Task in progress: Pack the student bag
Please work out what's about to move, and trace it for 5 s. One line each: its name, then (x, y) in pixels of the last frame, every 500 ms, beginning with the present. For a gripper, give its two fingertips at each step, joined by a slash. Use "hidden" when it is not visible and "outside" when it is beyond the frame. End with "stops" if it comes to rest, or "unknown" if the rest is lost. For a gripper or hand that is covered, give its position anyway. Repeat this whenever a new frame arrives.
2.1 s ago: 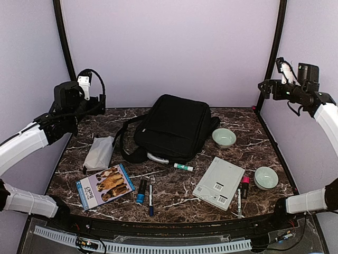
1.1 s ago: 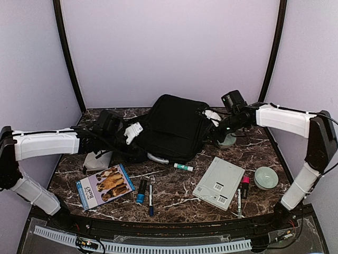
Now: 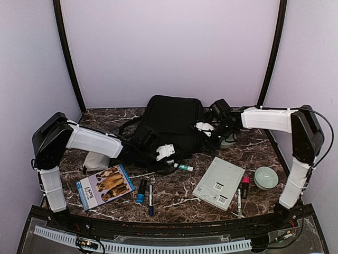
black backpack: (169, 129) (155, 132) stops
grey shrink-wrapped notebook: (219, 183) (219, 183) (219, 183) (219, 183) (219, 183) (215, 184) (205, 187) (196, 190) (195, 190) (196, 190) (198, 191)
green and white glue stick: (183, 167) (183, 167) (183, 167) (183, 167) (183, 167) (183, 167) (178, 167) (167, 167) stops
robot's left gripper: (165, 160)/(166, 164) (163, 162)/(164, 165) (160, 155)/(168, 168) (177, 161)/(185, 168) (181, 169)/(189, 174) (179, 173)/(187, 176) (171, 181)/(180, 183) (161, 183)/(171, 183) (157, 189)/(168, 185) (165, 191)/(176, 183) (174, 189)/(185, 180)
robot's right gripper: (200, 151)/(205, 143) (190, 141)/(195, 135) (205, 142)/(213, 133) (237, 167)/(241, 154) (245, 179)/(246, 162) (241, 179)/(241, 164) (221, 176)/(219, 161) (207, 172)/(208, 156) (209, 172)/(214, 162) (206, 183)/(211, 179) (205, 182)/(208, 182)

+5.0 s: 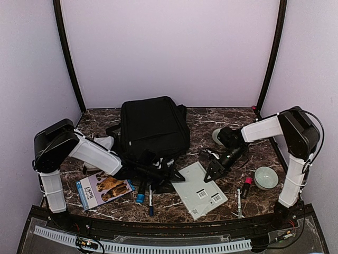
grey shrink-wrapped notebook: (198, 190) (197, 191) (195, 190) (196, 187) (196, 185) (196, 184) (194, 181) (192, 169) (188, 158) (190, 156) (189, 154)
robot's left gripper: (174, 189)/(184, 180) (172, 188)/(184, 180) (170, 183)/(183, 176) (163, 181)/(176, 176) (171, 176)/(180, 173) (174, 173)/(178, 172) (175, 171)/(176, 170) (173, 153)/(174, 153) (169, 141)/(170, 141) (171, 140)/(172, 139) (170, 137)/(170, 137)
robot's right gripper: (205, 182)/(208, 182) (206, 185)/(208, 186) (206, 179)/(208, 180) (209, 177)/(210, 177) (210, 176)/(210, 175) (209, 175)/(209, 175) (209, 174)/(209, 174) (217, 157)/(217, 154) (212, 153)/(208, 148) (204, 158)/(201, 155) (202, 158)/(201, 157)

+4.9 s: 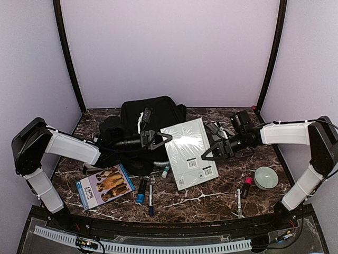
grey shrink-wrapped notebook: (190, 154) (196, 147) (210, 137) (216, 133) (217, 133) (217, 133) (219, 125) (208, 128) (183, 154) (169, 155) (159, 147)
robot's left gripper: (170, 137)/(170, 137) (162, 134)/(167, 133) (158, 131)/(166, 138) (158, 147)/(164, 159) (157, 143)/(163, 155) (157, 143)/(162, 156) (162, 139)/(162, 140) (154, 110)/(155, 111) (154, 109)/(155, 110) (154, 111)/(155, 111) (151, 112)/(152, 113)
robot's right gripper: (202, 158)/(201, 157) (207, 152)/(206, 152) (223, 138)/(224, 138) (226, 138)/(227, 137) (226, 138)/(227, 137) (226, 137)/(227, 137) (229, 129)/(231, 129) (215, 128)/(217, 128) (192, 155)/(193, 155) (173, 149)/(174, 152) (164, 144)/(166, 147)

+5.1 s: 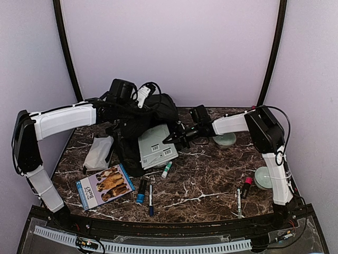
black backpack: (147, 130) (147, 131) (148, 131) (149, 132) (150, 132) (151, 132) (152, 132) (153, 133) (155, 133) stops
grey shrink-wrapped notebook: (157, 145) (154, 147) (157, 147) (158, 150) (158, 150) (158, 150) (157, 145) (156, 138) (156, 132) (157, 131) (158, 130)
robot's left gripper: (151, 112)/(152, 112) (153, 110)/(154, 111) (153, 111)/(153, 112) (154, 113)/(155, 113) (155, 114)/(156, 115) (157, 116)/(157, 116) (158, 117)/(158, 118) (159, 116)/(159, 117) (159, 117)/(160, 117) (159, 117)/(160, 118) (162, 120)/(163, 120)
robot's right gripper: (164, 143)/(166, 146) (160, 144)/(162, 147) (161, 145)/(167, 149) (172, 151)/(180, 151) (185, 170)/(188, 162) (172, 171)/(171, 159) (164, 164)/(164, 158) (163, 151)/(164, 147) (160, 143)/(162, 138) (162, 143)/(163, 137) (171, 155)/(173, 146)

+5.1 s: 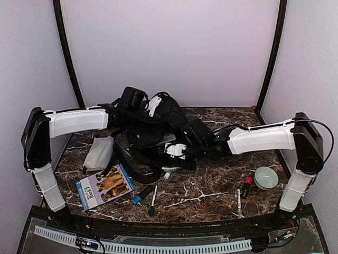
dog picture book: (105, 186) (105, 186) (105, 186) (105, 186) (105, 186) (106, 186) (108, 186) (111, 185) (114, 183) (116, 181) (119, 178)
robot's left gripper: (163, 123)/(164, 123) (166, 127)/(168, 128) (127, 117)/(142, 119) (83, 163)/(102, 158) (78, 189)/(97, 181) (83, 195)/(101, 186) (93, 191)/(111, 185) (94, 179)/(114, 172) (83, 188)/(101, 178) (90, 185)/(105, 175) (93, 183)/(107, 173)
robot's right gripper: (174, 165)/(175, 156) (184, 172)/(185, 163) (183, 170)/(184, 160) (156, 168)/(158, 158) (129, 184)/(132, 176) (123, 184)/(127, 176) (132, 188)/(135, 180) (137, 189)/(140, 181) (137, 190)/(140, 181) (140, 192)/(140, 180) (138, 188)/(136, 177)

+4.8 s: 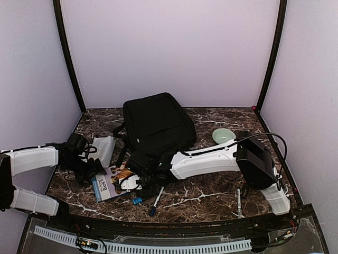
dog picture book: (118, 180) (120, 176) (122, 174) (123, 173) (126, 171) (125, 166) (124, 162) hidden (162, 122) (191, 123) (180, 130)
robot's left gripper: (92, 183)/(106, 173) (95, 181)/(109, 171) (96, 180)/(110, 170) (97, 179)/(111, 170) (98, 177)/(112, 168) (97, 176)/(111, 168) (85, 148)/(100, 140) (76, 133)/(92, 128) (99, 92)/(110, 90) (145, 107)/(158, 108) (136, 138)/(152, 135)
robot's right gripper: (139, 192)/(138, 180) (137, 183)/(135, 174) (124, 191)/(121, 181) (121, 191)/(118, 182) (119, 185)/(118, 180) (119, 183)/(118, 182) (114, 170)/(114, 169) (114, 157)/(114, 156) (160, 111)/(161, 111) (199, 104)/(200, 104) (171, 121)/(173, 121)

